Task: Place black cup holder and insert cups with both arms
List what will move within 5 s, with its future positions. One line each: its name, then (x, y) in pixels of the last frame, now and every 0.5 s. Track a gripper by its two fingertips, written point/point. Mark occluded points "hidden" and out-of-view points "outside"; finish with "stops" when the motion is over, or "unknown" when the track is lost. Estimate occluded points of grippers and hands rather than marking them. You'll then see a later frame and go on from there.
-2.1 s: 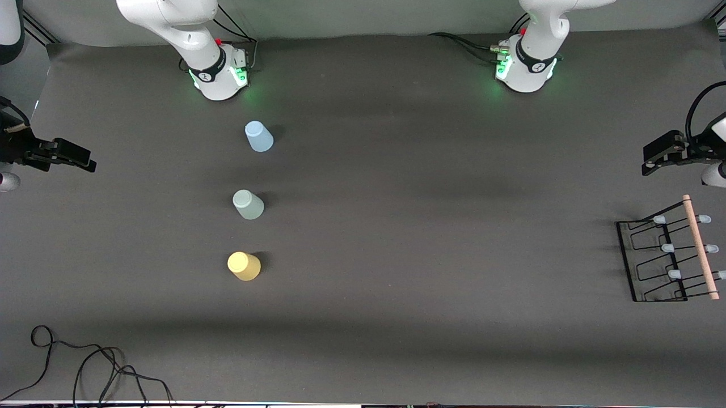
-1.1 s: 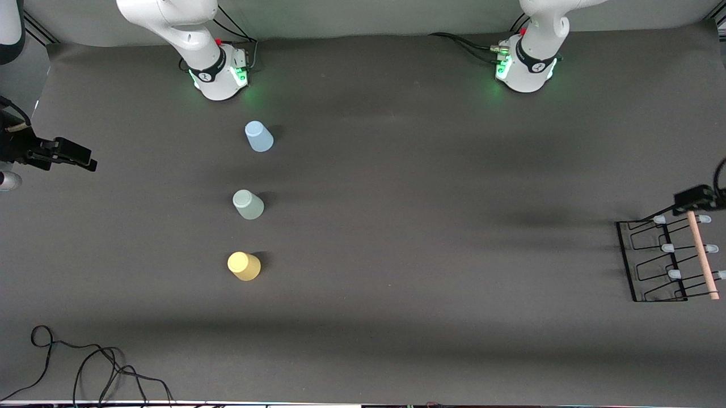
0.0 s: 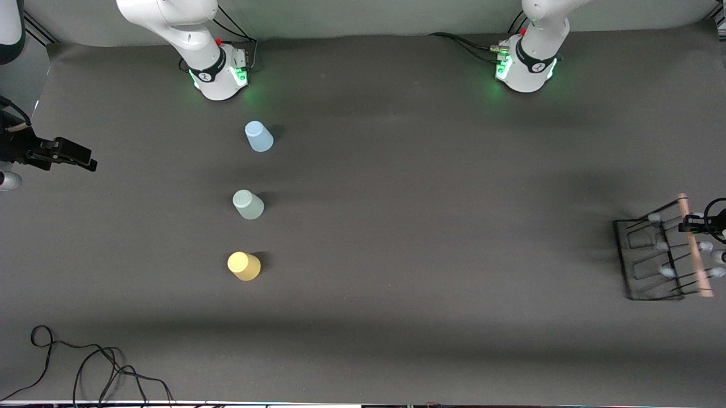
black wire cup holder with wooden handle: (665, 252) (648, 250) (557, 237) (454, 222) (398, 215) (369, 212) (346, 210) stops
robot's left gripper: (682, 227)/(691, 229) (666, 225)/(673, 227) (574, 212)/(581, 213) (455, 188)/(462, 189) (375, 169)/(381, 170) (337, 176)/(343, 176) (336, 183)/(342, 183) (327, 183)/(343, 185) (358, 194)/(398, 194) (514, 199)/(560, 200) (589, 188)/(637, 192)
robot's right gripper: (52, 166)/(94, 167) (52, 166)/(94, 167) (52, 166)/(94, 167) (52, 166)/(94, 167) (52, 166)/(94, 167) (52, 166)/(94, 167) (61, 164)/(102, 166) (141, 173)/(178, 179) (185, 185)/(216, 192) (205, 192)/(233, 200) (227, 200)/(254, 207)

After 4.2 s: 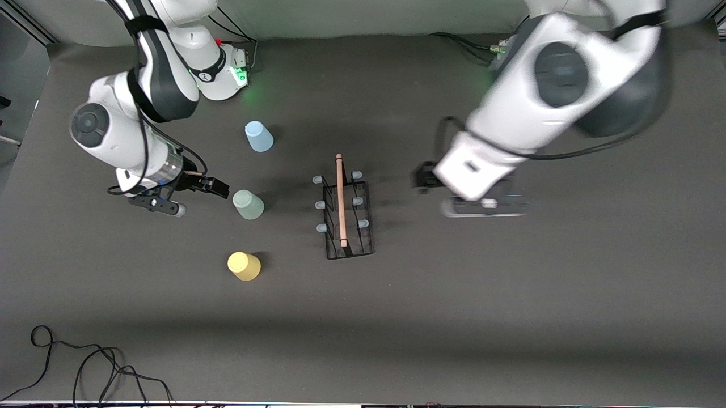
pale green cup: (248, 204) (248, 204) (248, 204) (248, 202) (244, 190) (262, 177) (306, 169) (316, 178) (318, 184) stops
robot's left gripper: (425, 189)/(468, 189) (553, 201)/(599, 203) (591, 176)/(640, 180) (610, 160)/(661, 165) (624, 181)/(674, 185) (620, 181)/(668, 186) (622, 185)/(669, 188) stops
robot's right gripper: (196, 188)/(226, 195) (213, 197)/(240, 205) (229, 200)/(255, 207) (234, 202)/(253, 207) (229, 194)/(248, 199) (252, 170)/(272, 180) (294, 162)/(314, 173) (305, 172)/(324, 183) (303, 172)/(329, 188) (247, 185)/(277, 199) (204, 221)/(235, 231)

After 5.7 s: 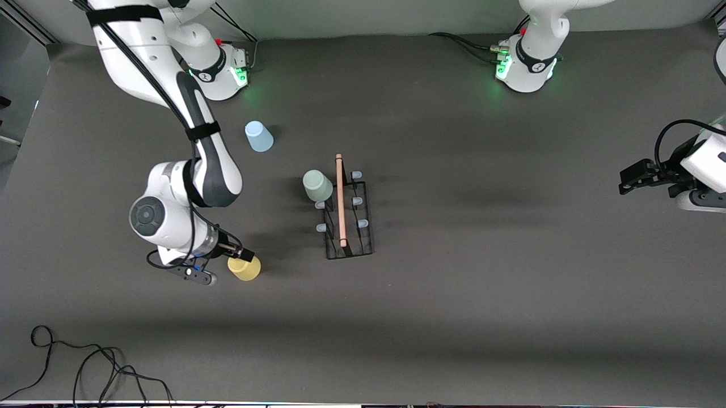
yellow cup: (244, 265) (244, 265) (246, 261) (258, 237) (294, 217) (309, 226) (319, 233) stops
robot's right gripper: (222, 248)/(249, 258) (227, 254)/(253, 264) (234, 260)/(253, 267) (235, 232)/(256, 240) (289, 203)/(310, 212) (298, 216)/(318, 227) (309, 224)/(329, 235) (304, 222)/(332, 237) (281, 222)/(312, 235) (158, 189)/(193, 195) (69, 162)/(107, 164)

